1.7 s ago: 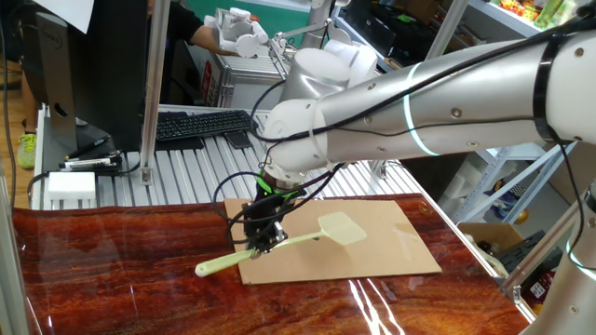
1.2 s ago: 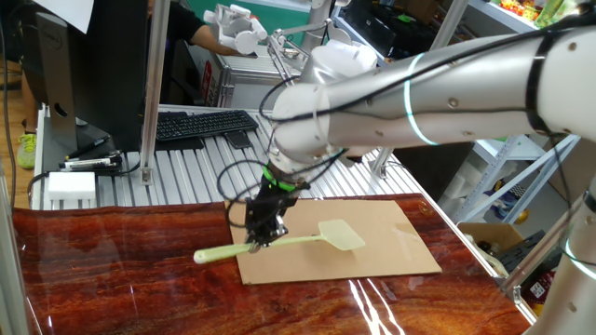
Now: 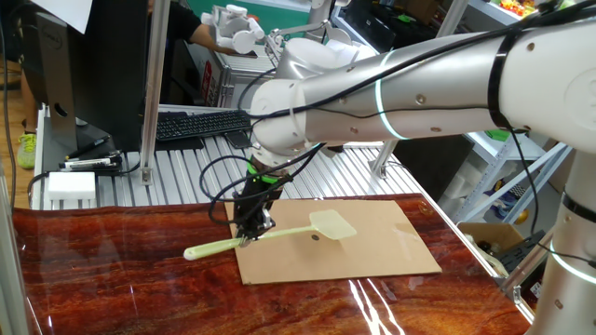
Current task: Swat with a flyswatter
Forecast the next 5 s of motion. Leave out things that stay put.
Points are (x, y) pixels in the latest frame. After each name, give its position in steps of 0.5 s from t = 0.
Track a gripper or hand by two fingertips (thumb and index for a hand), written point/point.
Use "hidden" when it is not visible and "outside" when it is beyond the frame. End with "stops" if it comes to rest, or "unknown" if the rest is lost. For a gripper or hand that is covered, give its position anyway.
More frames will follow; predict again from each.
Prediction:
pale green flyswatter: (275, 234) (273, 230) (271, 228) (269, 227) (266, 229) (250, 232) (248, 235) (248, 237) (250, 235) (248, 238) (246, 241)
human hand on the right: (235, 47)/(244, 50) (243, 44)/(253, 48) (249, 43)/(259, 47) (250, 45)/(260, 48) (249, 45)/(258, 49) (240, 47)/(250, 50) stops
gripper: (238, 243)/(241, 247) (238, 243)/(242, 247) (238, 243)/(242, 247) (238, 243)/(242, 247) (233, 243)/(236, 247) (213, 244)/(216, 248) (208, 246)/(210, 250) (208, 245)/(210, 249) stops

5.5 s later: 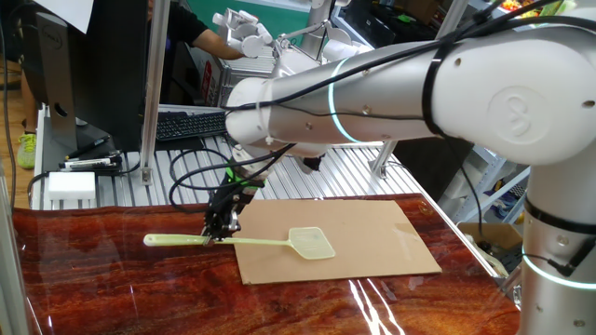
pale green flyswatter: (245, 241) (244, 242) (244, 242) (243, 241) (243, 240) (245, 234) (247, 227) (250, 222) (253, 221) stops
human hand on the right: (237, 50)/(247, 54) (237, 50)/(247, 54) (237, 50)/(247, 54) (237, 50)/(247, 53) (238, 49)/(247, 53) (240, 47)/(249, 51) (243, 45)/(252, 49) (246, 43)/(255, 47) (250, 41)/(260, 45) (253, 39)/(263, 44) (255, 37)/(264, 41)
gripper: (204, 241)/(205, 246) (202, 242)/(203, 247) (202, 243)/(204, 247) (203, 242)/(204, 246) (205, 240)/(207, 244) (209, 237)/(211, 241) (215, 235)/(218, 239) (224, 237)/(228, 241) (237, 238)/(242, 241) (246, 241)/(251, 243) (254, 244)/(260, 244)

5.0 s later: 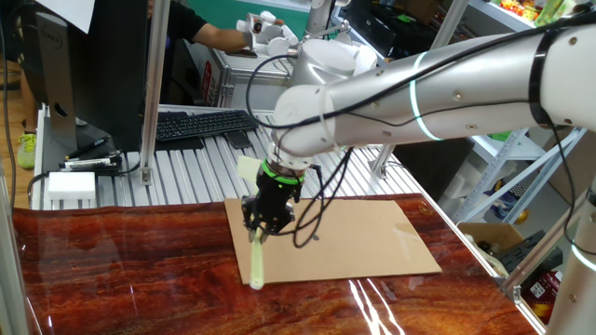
pale green flyswatter: (255, 218) (254, 218) (253, 218) (252, 218) (250, 220) (247, 222) (246, 223) (244, 226) (241, 231) stops
human hand on the right: (255, 37)/(264, 41) (255, 37)/(260, 34) (255, 37)/(256, 27) (255, 37)/(253, 22) stops
gripper: (252, 243)/(257, 244) (257, 245)/(263, 246) (258, 247)/(263, 247) (257, 248)/(262, 248) (255, 251)/(260, 251) (253, 254)/(258, 253) (253, 255)/(258, 255) (252, 256)/(259, 255) (253, 255)/(260, 254) (259, 250)/(259, 250) (261, 247)/(261, 247)

